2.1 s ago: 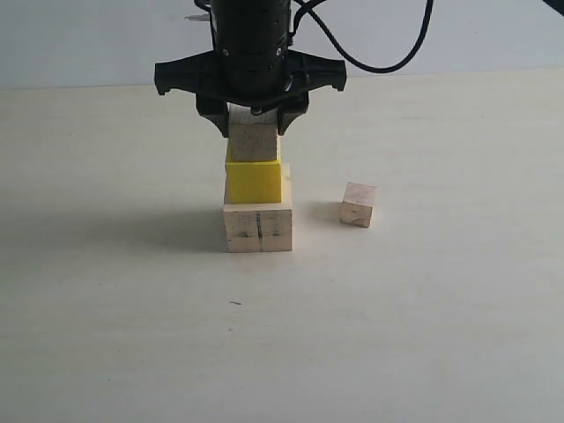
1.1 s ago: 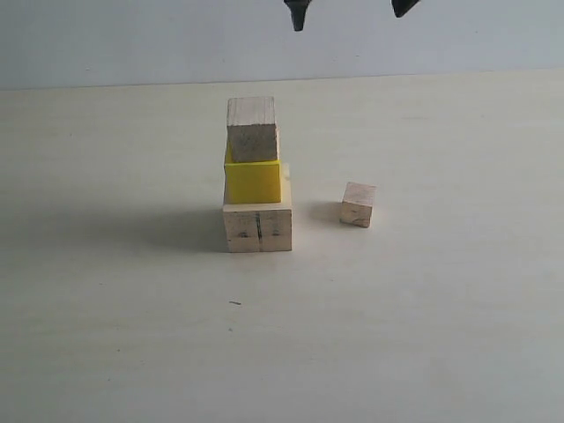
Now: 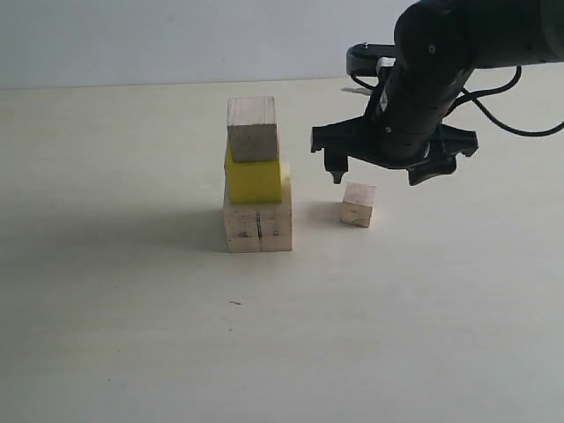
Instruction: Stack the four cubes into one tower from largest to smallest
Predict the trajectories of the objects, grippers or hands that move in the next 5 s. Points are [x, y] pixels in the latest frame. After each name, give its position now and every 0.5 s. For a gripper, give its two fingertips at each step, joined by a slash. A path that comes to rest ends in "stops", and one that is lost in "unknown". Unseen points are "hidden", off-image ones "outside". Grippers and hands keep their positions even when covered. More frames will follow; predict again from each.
small wooden cube: [358, 204] [360, 204] [372, 204] [356, 79] [265, 65] [237, 66] [249, 59] [258, 56] [262, 65] [264, 80] [258, 99]
robot's right gripper: [337, 178]/[407, 180] [330, 205]/[388, 209] [350, 204]/[386, 207] [353, 83]/[400, 80] [212, 77]/[263, 65] [210, 70]/[260, 64] [219, 66]/[268, 61] [234, 61]/[283, 58] [231, 63]/[279, 61] [236, 86]/[283, 83] [232, 104]/[278, 99]

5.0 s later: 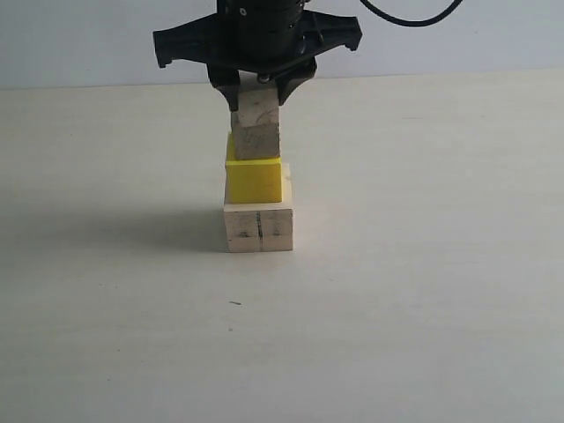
small wooden cube: [258, 99] [249, 85] [252, 87] [254, 89] [253, 89] stops
robot's right gripper: [232, 104]/[278, 99] [222, 90]/[269, 87] [231, 84]/[277, 84] [229, 93]/[275, 93] [224, 37]/[320, 33] [354, 17]/[367, 15] [365, 135]/[365, 135] [321, 138]/[321, 138] [288, 144]/[288, 144] [280, 143]/[281, 143] [276, 139]/[277, 139]

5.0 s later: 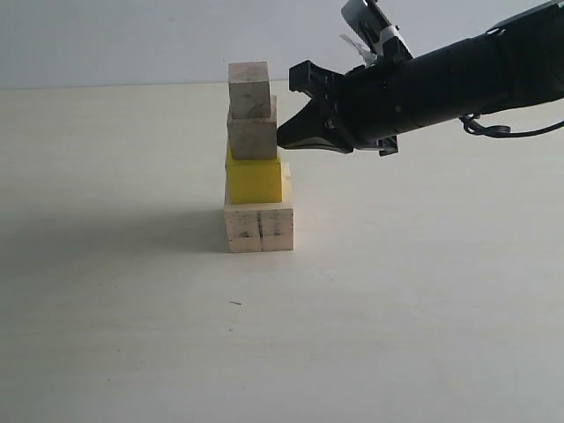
robot's right gripper: [276, 139]/[277, 139] [342, 127]/[342, 127] [507, 98]/[507, 98] outside outside outside outside stops

